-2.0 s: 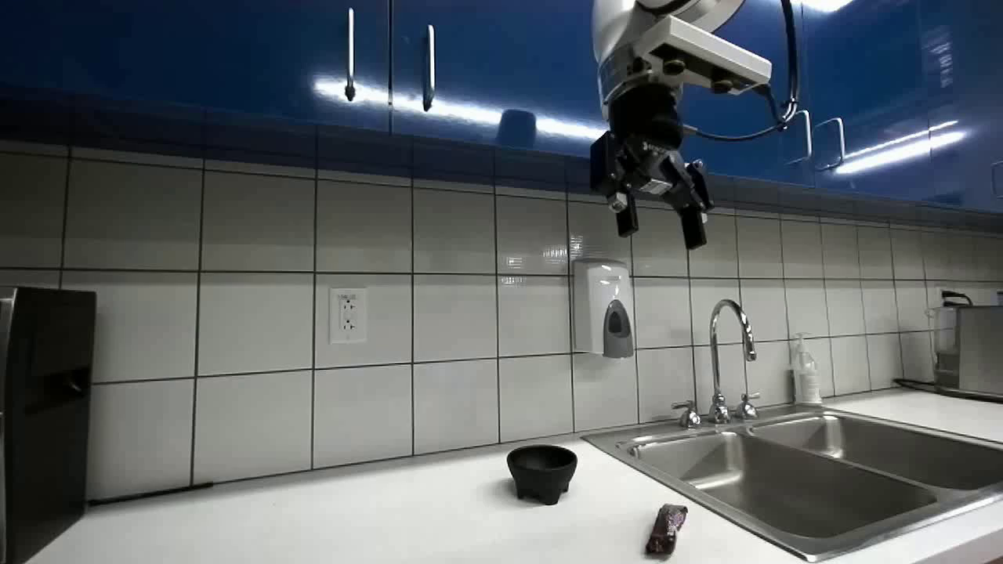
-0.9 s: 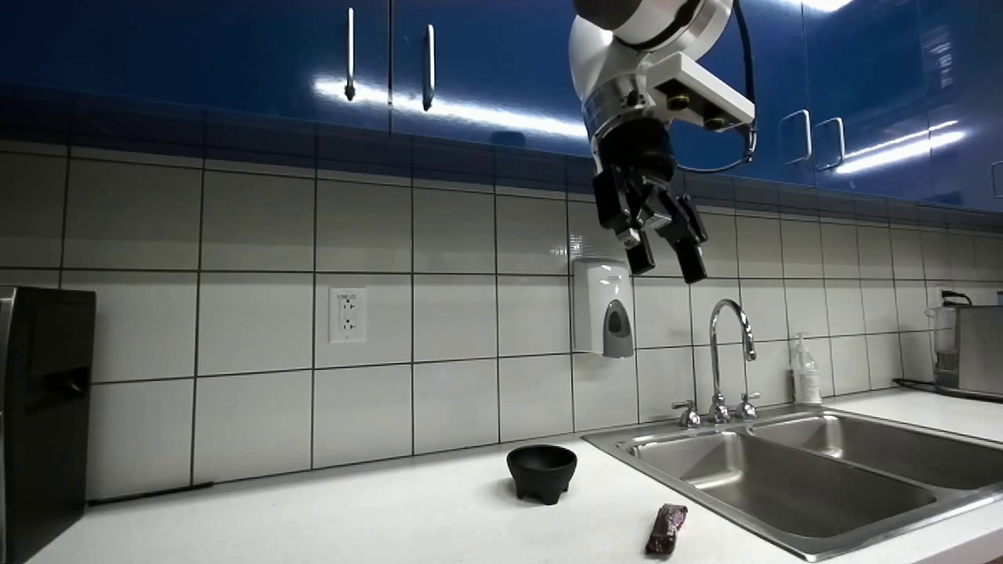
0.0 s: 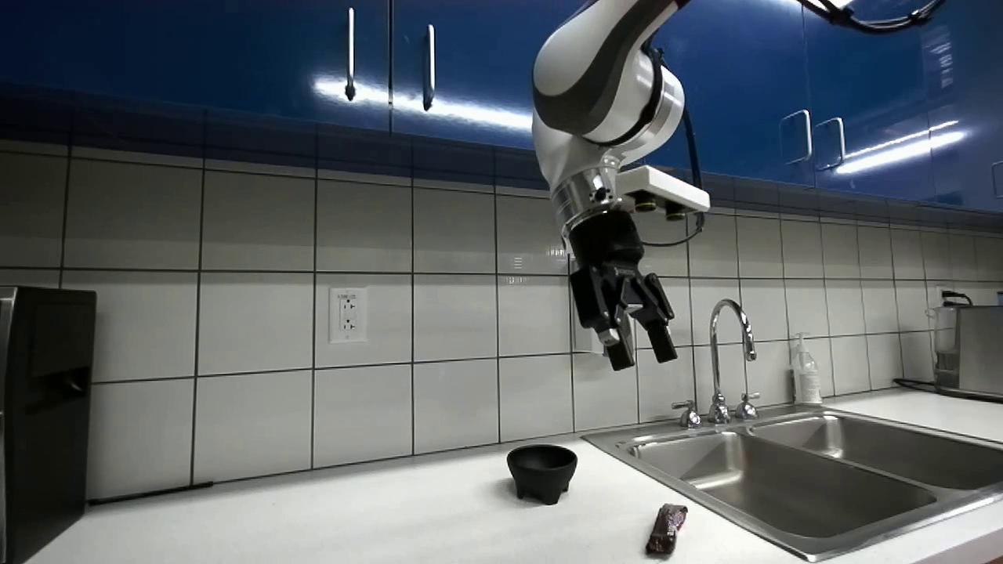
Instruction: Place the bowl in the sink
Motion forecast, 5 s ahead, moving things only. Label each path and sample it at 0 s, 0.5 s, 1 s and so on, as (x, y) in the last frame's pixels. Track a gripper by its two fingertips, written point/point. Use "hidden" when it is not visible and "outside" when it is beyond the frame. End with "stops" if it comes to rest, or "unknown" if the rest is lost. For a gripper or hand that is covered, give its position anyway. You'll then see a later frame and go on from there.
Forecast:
small black bowl: (542, 472) (542, 472) (542, 472) (542, 472) (542, 472) (542, 472) (542, 472) (542, 472) (548, 472) (557, 473) (563, 467)
gripper: (664, 361)/(628, 367) (631, 380)/(602, 395) (589, 385)/(567, 400) (557, 411)/(535, 427) (539, 429)/(515, 446) (541, 440)/(517, 457) (548, 454)/(523, 472) (551, 463)/(525, 481) (555, 470)/(532, 487) (550, 478)/(543, 483) (547, 474)/(545, 475)

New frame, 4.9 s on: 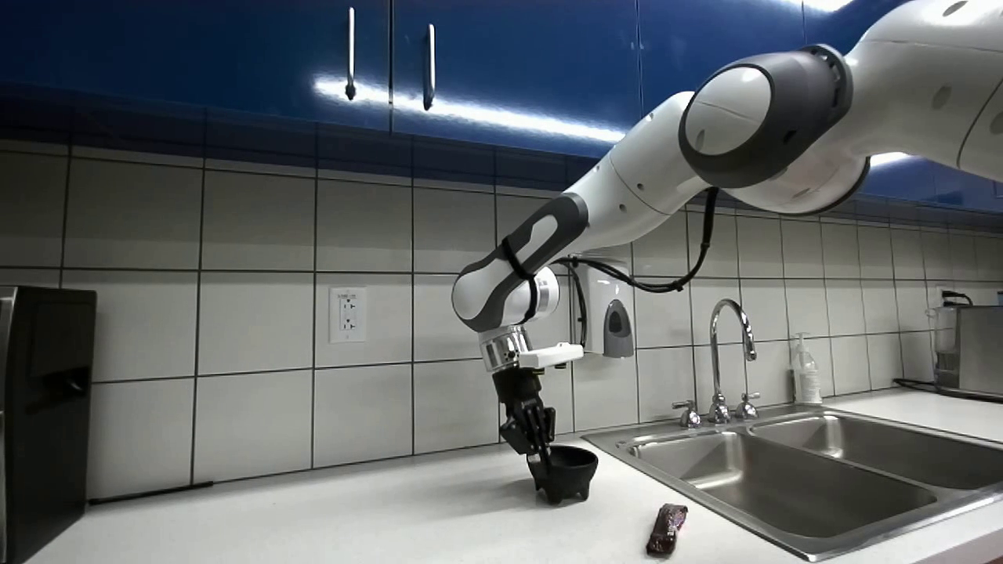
small black bowl: (564, 473) (558, 452) (565, 428) (593, 406) (629, 401) (666, 408) (704, 415) (742, 424) (773, 445) (792, 476) (798, 499)
gripper: (547, 475)/(545, 476) (541, 460)/(539, 462) (544, 430)/(541, 431) (575, 404)/(573, 405) (608, 400)/(605, 401) (642, 404)/(639, 405) (681, 414)/(678, 414) (715, 418)/(711, 418) (745, 438)/(742, 439) (759, 470)/(756, 471) (768, 496)/(763, 497)

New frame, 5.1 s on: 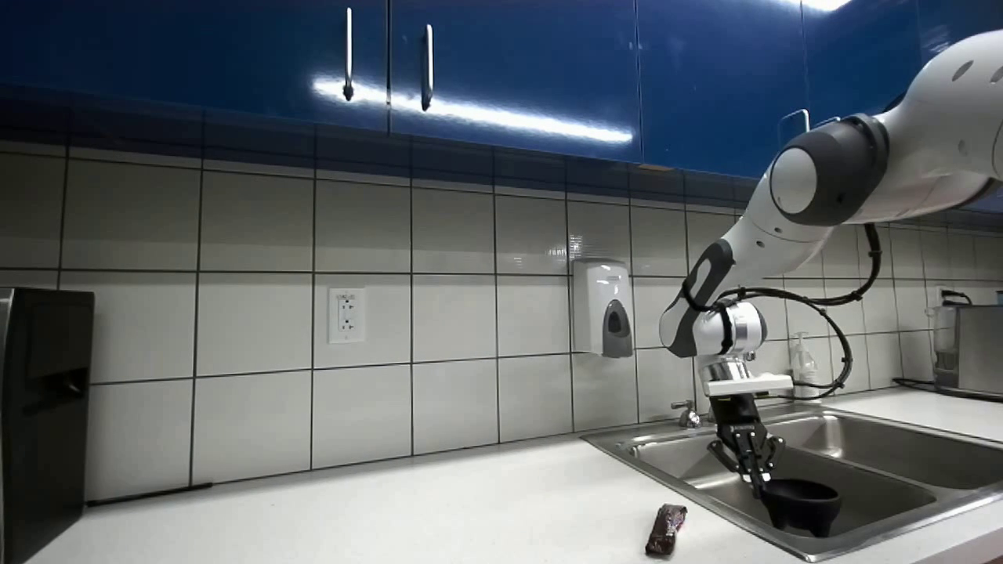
small black bowl: (799, 504) (786, 511) (777, 517) (778, 522) stops
gripper: (766, 499)/(761, 500) (752, 505)/(748, 505) (746, 513)/(742, 513) (749, 524)/(745, 524) (753, 526)/(741, 525) (765, 523)/(724, 520) (755, 496)/(707, 492) (733, 464)/(687, 460) (712, 435)/(666, 430) (718, 409)/(671, 404) (735, 385)/(688, 378)

